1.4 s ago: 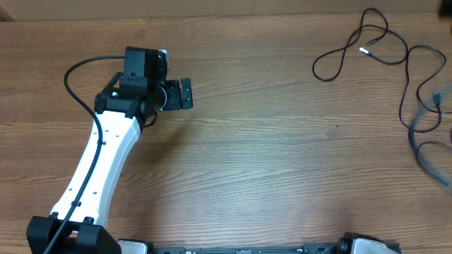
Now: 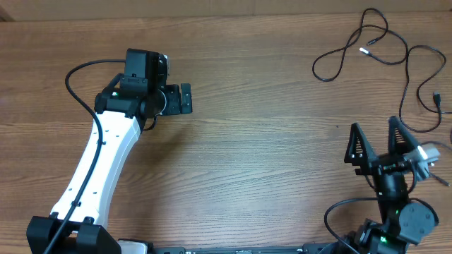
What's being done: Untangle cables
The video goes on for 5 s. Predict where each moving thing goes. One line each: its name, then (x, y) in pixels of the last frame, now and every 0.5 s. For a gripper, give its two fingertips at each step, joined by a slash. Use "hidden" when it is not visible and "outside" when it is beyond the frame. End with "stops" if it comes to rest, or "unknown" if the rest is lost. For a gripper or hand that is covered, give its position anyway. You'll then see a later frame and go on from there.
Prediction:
robot's left gripper: (154, 100)/(189, 97) (154, 100)/(189, 97) (154, 102)/(189, 99) (154, 103)/(189, 100) (154, 103)/(189, 100) (154, 103)/(189, 100) (141, 102)/(177, 98) (118, 111)/(156, 103) (111, 146)/(147, 137) (108, 153)/(146, 146) (112, 151)/(151, 147)
robot's right gripper: (356, 124)/(392, 118) (335, 130)/(369, 119) (325, 148)/(367, 126) (325, 135)/(363, 129) (343, 147)/(380, 156) (342, 151)/(379, 161) stops

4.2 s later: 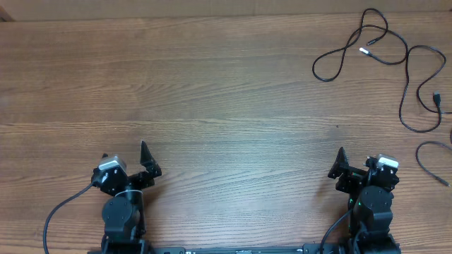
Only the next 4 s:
robot's left gripper: (108, 154)/(143, 143) (109, 152)/(147, 146) stops
robot's right gripper: (342, 151)/(379, 161) (342, 151)/(379, 161) (342, 151)/(379, 161) (342, 151)/(379, 161) (340, 136)/(379, 143) (338, 139)/(375, 143) (333, 141)/(373, 141) stops

